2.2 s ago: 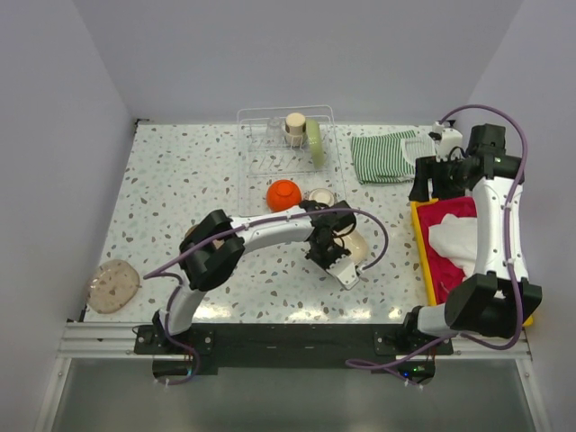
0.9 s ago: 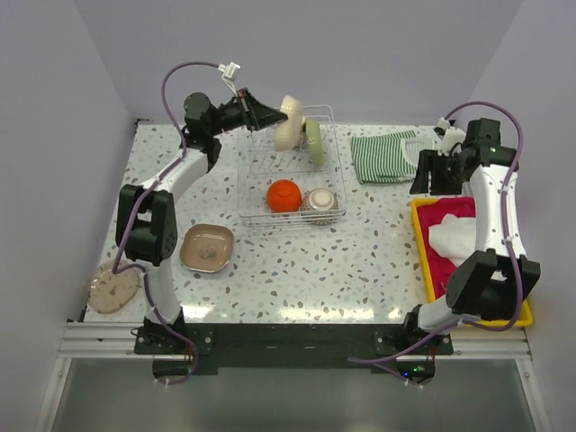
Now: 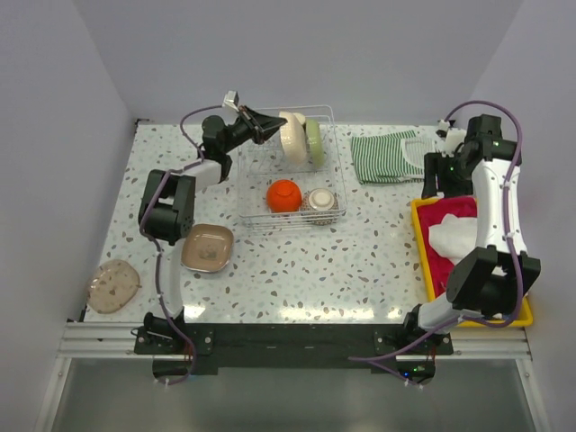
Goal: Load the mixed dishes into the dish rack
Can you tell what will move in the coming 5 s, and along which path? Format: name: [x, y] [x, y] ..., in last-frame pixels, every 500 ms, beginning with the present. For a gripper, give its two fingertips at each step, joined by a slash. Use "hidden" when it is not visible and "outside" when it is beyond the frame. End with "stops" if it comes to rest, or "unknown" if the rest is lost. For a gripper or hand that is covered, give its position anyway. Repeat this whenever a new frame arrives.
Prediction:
cream square plate: [293, 138] [297, 139] [301, 139] [299, 144] stops
robot's left gripper: [286, 120]/[286, 120] [289, 121]/[289, 121] [297, 120]/[297, 120] [297, 125]/[297, 123] [301, 144]/[309, 130] [286, 135]/[303, 123] [212, 139]/[237, 137] [182, 203]/[190, 209] [188, 231]/[195, 244] [202, 249]/[202, 260] [207, 261]/[206, 270]
robot's right gripper: [424, 197]/[445, 196] [425, 201]/[446, 199] [418, 202]/[439, 198] [396, 202]/[415, 195] [395, 202]/[414, 195] [390, 200]/[409, 193] [380, 185]/[397, 180] [326, 211]/[336, 200] [296, 242]/[303, 229] [309, 233]/[318, 219] [324, 228]/[334, 215]

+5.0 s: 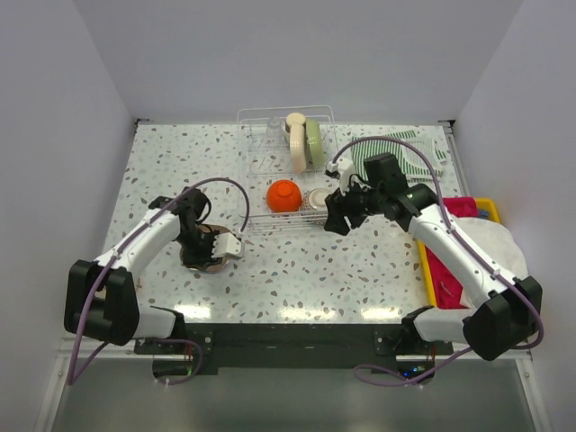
brown square plate: [207, 247] [207, 247] [204, 247] [203, 247] [224, 254] [247, 261] [259, 265] [263, 268] [268, 269] [271, 260] [302, 204]
robot's left gripper: [207, 262]/[205, 270] [206, 267]/[205, 272] [205, 267]/[205, 268] [205, 265]/[205, 266] [207, 257]/[207, 257] [240, 272]/[240, 273] [261, 291]/[261, 291] [264, 282]/[262, 296] [259, 291]/[257, 303] [261, 292]/[261, 292] [287, 223]/[287, 223]
robot's right gripper: [324, 228]/[335, 215] [327, 227]/[338, 215] [328, 227]/[339, 216] [328, 228]/[339, 217] [328, 229]/[340, 218] [330, 231]/[341, 220] [351, 229]/[365, 220] [355, 230]/[369, 221] [355, 232]/[368, 224] [355, 234]/[368, 226] [352, 229]/[365, 221]

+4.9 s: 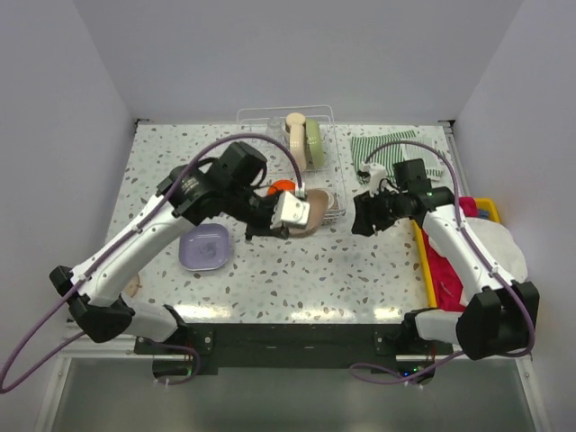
brown square plate: [306, 212] [270, 137] [270, 127] [274, 132] [278, 134] [279, 131] [281, 134] [282, 145] stops
robot's left gripper: [289, 236]/[289, 236] [261, 135]/[261, 135] [271, 126]/[271, 126] [267, 121]/[267, 121] [273, 125]/[273, 125] [275, 123]/[275, 123] [279, 124]/[279, 124] [277, 136]/[278, 130] [258, 139]/[266, 128] [209, 172]/[221, 181] [208, 241]/[208, 265]
robot's right gripper: [352, 230]/[365, 222] [354, 208]/[369, 201] [360, 192]/[376, 185] [359, 195]/[375, 188] [355, 197]/[370, 188] [353, 202]/[368, 192] [343, 204]/[357, 193] [343, 205]/[356, 193] [340, 207]/[354, 195] [340, 203]/[355, 191] [351, 165]/[377, 153]

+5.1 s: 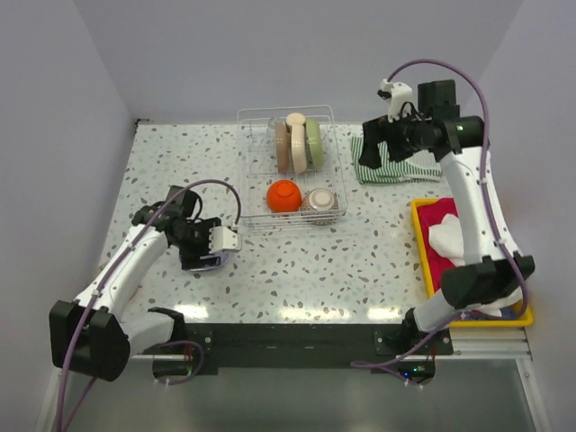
purple square plate: [204, 247] [204, 247] [215, 191] [225, 135] [251, 120] [262, 132] [265, 144] stops
robot's left gripper: [206, 242]/[206, 266] [203, 255]/[202, 271] [204, 268]/[204, 268] [209, 155]/[209, 155] [250, 123]/[250, 123] [263, 130]/[263, 130] [262, 138]/[262, 138] [270, 144]/[272, 137] [233, 141]/[245, 135] [228, 159]/[243, 158] [151, 227]/[172, 238]
robot's right gripper: [359, 161]/[386, 149] [371, 180]/[400, 165] [370, 187]/[398, 173] [358, 185]/[383, 178] [369, 183]/[396, 175] [372, 188]/[400, 180] [373, 189]/[400, 179] [370, 190]/[397, 180] [367, 192]/[394, 182] [369, 199]/[395, 189] [355, 197]/[378, 188]

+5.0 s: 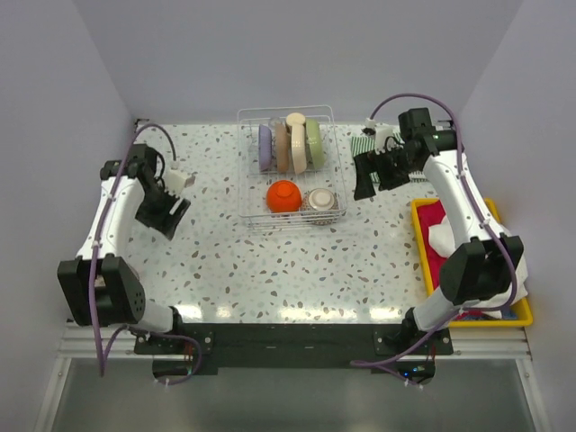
translucent tan plate: [113, 286] [113, 286] [113, 286] hidden hidden hidden [192, 143] [243, 130] [241, 131] [244, 137] [246, 139]
robot's left gripper: [152, 226]/[172, 237] [121, 285]/[139, 301] [126, 299]/[144, 312] [128, 291]/[140, 300] [130, 291]/[132, 293] [147, 219]/[147, 219] [201, 146]/[201, 146] [240, 133]/[240, 133] [240, 135]/[240, 135] [245, 153]/[245, 153] [249, 156]/[249, 156]
robot's right gripper: [355, 197]/[378, 188] [349, 195]/[370, 187] [350, 195]/[372, 187] [350, 195]/[372, 187] [349, 197]/[371, 189] [351, 197]/[373, 190] [359, 194]/[383, 185] [369, 201]/[394, 189] [372, 201]/[398, 189] [372, 203]/[398, 191] [372, 210]/[398, 198]

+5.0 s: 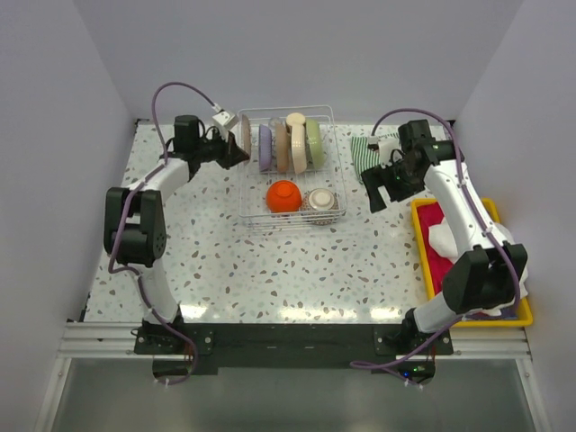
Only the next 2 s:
robot's left gripper: [249, 156]/[249, 156] [251, 160]/[251, 160] [246, 157]/[247, 158] [235, 154]/[248, 168] [192, 145]/[217, 161]
robot's right gripper: [372, 210]/[398, 198] [374, 209]/[400, 197] [374, 209]/[400, 196] [373, 210]/[399, 197] [375, 192]/[406, 185]

